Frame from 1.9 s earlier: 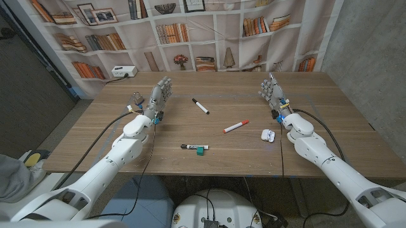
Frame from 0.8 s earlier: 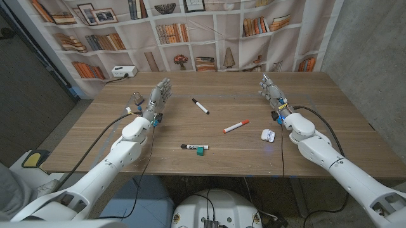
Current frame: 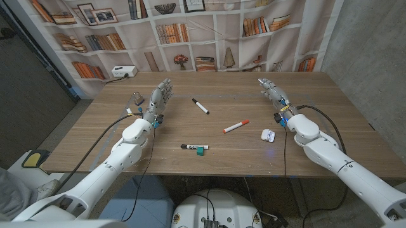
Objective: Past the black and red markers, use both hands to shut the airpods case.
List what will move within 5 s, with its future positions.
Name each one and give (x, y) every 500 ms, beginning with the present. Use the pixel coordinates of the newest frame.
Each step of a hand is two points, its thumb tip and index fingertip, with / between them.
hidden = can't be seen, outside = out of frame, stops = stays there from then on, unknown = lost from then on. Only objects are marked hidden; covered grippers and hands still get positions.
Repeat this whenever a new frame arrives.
left robot hand: (167, 79)/(171, 80) (166, 79)/(170, 81) (167, 80)/(170, 81) (166, 80)/(170, 81) (163, 80)/(167, 81) (161, 80)/(165, 82) (158, 81)/(162, 82) (158, 82)/(162, 83) (160, 82)/(165, 83) (163, 82)/(167, 83) (165, 83)/(169, 84)
right robot hand: (259, 79)/(263, 79) (258, 83)/(265, 80) (257, 87)/(266, 80) (256, 91)/(266, 81) (256, 95)/(266, 81) (256, 98)/(267, 82) (256, 102)/(267, 82) (258, 106)/(268, 85) (259, 109)/(269, 87) (259, 111)/(267, 89) (259, 114)/(266, 92)

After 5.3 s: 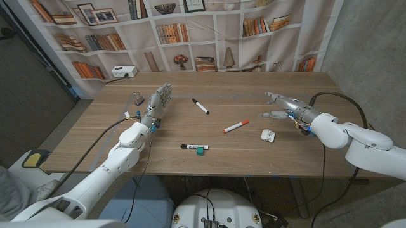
left robot hand: (166, 83)/(171, 84) (167, 84)/(171, 85) (167, 85)/(172, 86) (167, 86)/(171, 87) (167, 87)/(171, 88) (167, 87)/(171, 89) (168, 89)/(172, 89) stops
right robot hand: (258, 115)/(265, 93) (261, 119)/(265, 97) (262, 123)/(264, 100) (262, 126)/(263, 103) (261, 130)/(262, 105) (260, 133)/(261, 107) (261, 136)/(261, 111) (262, 139)/(261, 115) stops

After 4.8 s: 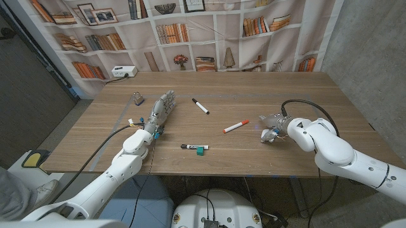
white AirPods case: (268, 136) (268, 136) (268, 136) (268, 136) (268, 136) (269, 136) (268, 134) (265, 129) (261, 123) (257, 117) (252, 110)
left robot hand: (170, 91)/(174, 91) (170, 91)/(174, 92) (170, 92)/(174, 92) (169, 93)/(173, 94) (170, 94)/(174, 95) (170, 94)/(174, 95) (171, 94)/(174, 95) (171, 93)/(175, 94) (173, 91)/(177, 91) (176, 88)/(181, 89) (180, 86)/(187, 87)
right robot hand: (261, 141)/(259, 117) (262, 142)/(259, 118) (263, 142)/(259, 118) (262, 142)/(258, 118) (264, 143)/(258, 119) (266, 143)/(257, 119) (265, 141)/(255, 117) (262, 136)/(252, 112) (259, 130)/(249, 105) (254, 123)/(245, 98) (250, 116)/(240, 90)

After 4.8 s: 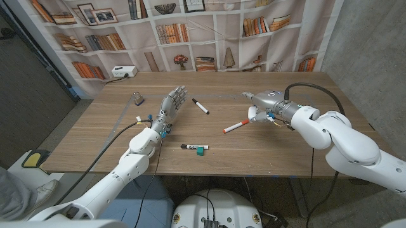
white AirPods case: (253, 113) (250, 105) (245, 100) (239, 97) (234, 94) (230, 91) (225, 90) (221, 93) stops
left robot hand: (178, 87)/(184, 87) (183, 85)/(190, 86) (187, 84)/(196, 87) (193, 84)/(202, 88) (199, 84)/(208, 90) (203, 85)/(214, 92) (208, 84)/(220, 95) (209, 83)/(221, 98) stops
right robot hand: (251, 120)/(242, 94) (248, 112)/(237, 84) (244, 106)/(232, 78) (237, 104)/(225, 75) (232, 102)/(220, 71) (228, 99)/(215, 68) (224, 97)/(211, 66) (220, 100)/(208, 69) (219, 102)/(205, 72) stops

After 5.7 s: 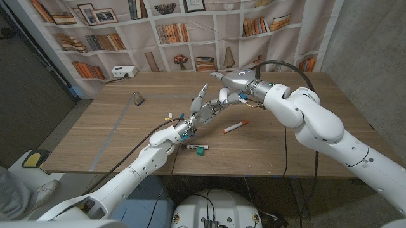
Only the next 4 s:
white AirPods case: (224, 96) (224, 96) (224, 97) (224, 98) (225, 97) (227, 96) (230, 96) (235, 97) (240, 98)
left robot hand: (207, 83)/(223, 99) (206, 84)/(223, 100) (206, 84)/(224, 101) (205, 85)/(224, 102) (203, 86)/(223, 102) (200, 86)/(221, 100) (193, 84)/(217, 96) (183, 80)/(209, 90) (173, 77)/(201, 84)
right robot hand: (223, 103)/(210, 74) (223, 103)/(210, 75) (222, 104)/(210, 76) (223, 104)/(210, 77) (224, 104)/(211, 77) (225, 103)/(212, 76) (228, 103)/(216, 74) (233, 104)/(222, 75) (238, 104)/(228, 76)

